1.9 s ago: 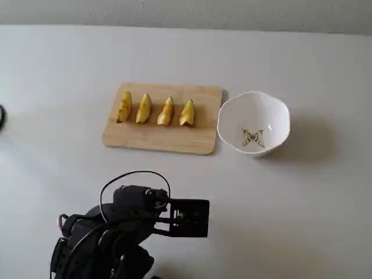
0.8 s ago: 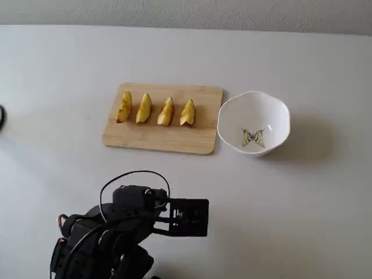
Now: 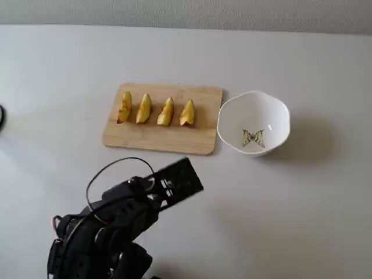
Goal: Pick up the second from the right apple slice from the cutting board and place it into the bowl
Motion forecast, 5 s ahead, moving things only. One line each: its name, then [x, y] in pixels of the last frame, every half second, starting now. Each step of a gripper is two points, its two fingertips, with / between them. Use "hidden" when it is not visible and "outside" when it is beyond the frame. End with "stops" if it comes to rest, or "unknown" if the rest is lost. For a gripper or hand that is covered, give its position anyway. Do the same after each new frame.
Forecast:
yellow apple slice: [166, 112] [166, 112] [166, 112] [166, 112] [166, 112] [166, 112] [169, 113] [165, 106] [169, 96] [213, 88] [250, 111]
gripper: [161, 185]/[161, 185] [149, 139]/[138, 128] [158, 103]/[139, 87] [166, 112]/[149, 96] [170, 114]/[153, 99] [175, 117]/[158, 103] [179, 118]/[166, 107] [181, 118]/[176, 114] [162, 88]/[158, 82] [223, 90]/[222, 81] [252, 110]/[252, 101]

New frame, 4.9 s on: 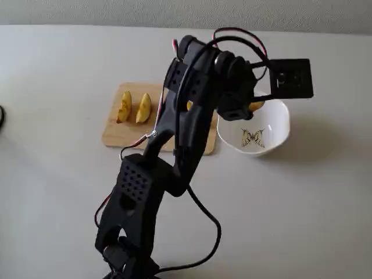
yellow apple slice: [249, 108] [253, 127] [255, 138] stops
gripper: [250, 108]/[250, 99] [246, 97]/[246, 62] [118, 48]/[118, 46] [124, 169]/[124, 169] [168, 198]/[168, 198] [170, 202]/[170, 202] stops

